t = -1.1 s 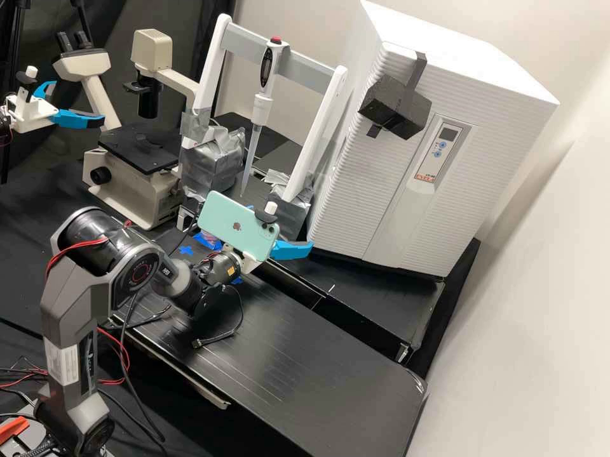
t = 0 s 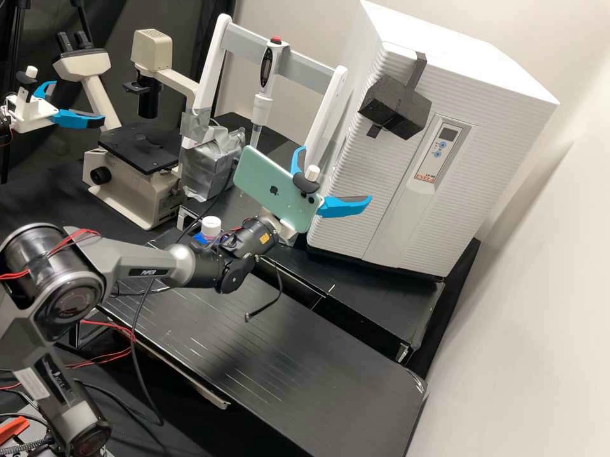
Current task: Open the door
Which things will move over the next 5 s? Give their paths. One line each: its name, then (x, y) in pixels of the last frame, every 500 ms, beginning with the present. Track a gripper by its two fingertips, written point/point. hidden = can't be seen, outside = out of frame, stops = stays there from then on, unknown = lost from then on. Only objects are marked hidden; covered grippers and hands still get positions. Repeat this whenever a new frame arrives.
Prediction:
white ribbed incubator door: (424, 164) (424, 164) (424, 164) (424, 164) (424, 164) (424, 164) (424, 164) (426, 166) (432, 175) (440, 184) (448, 193)
right gripper: (305, 147)/(372, 198) (325, 146)/(386, 195) (334, 146)/(389, 190) (342, 148)/(389, 185) (344, 149)/(382, 176) (346, 152)/(375, 169) (348, 155)/(371, 167) (351, 158)/(370, 169) (360, 179)/(374, 189) (370, 203)/(379, 214) (334, 188)/(346, 200)

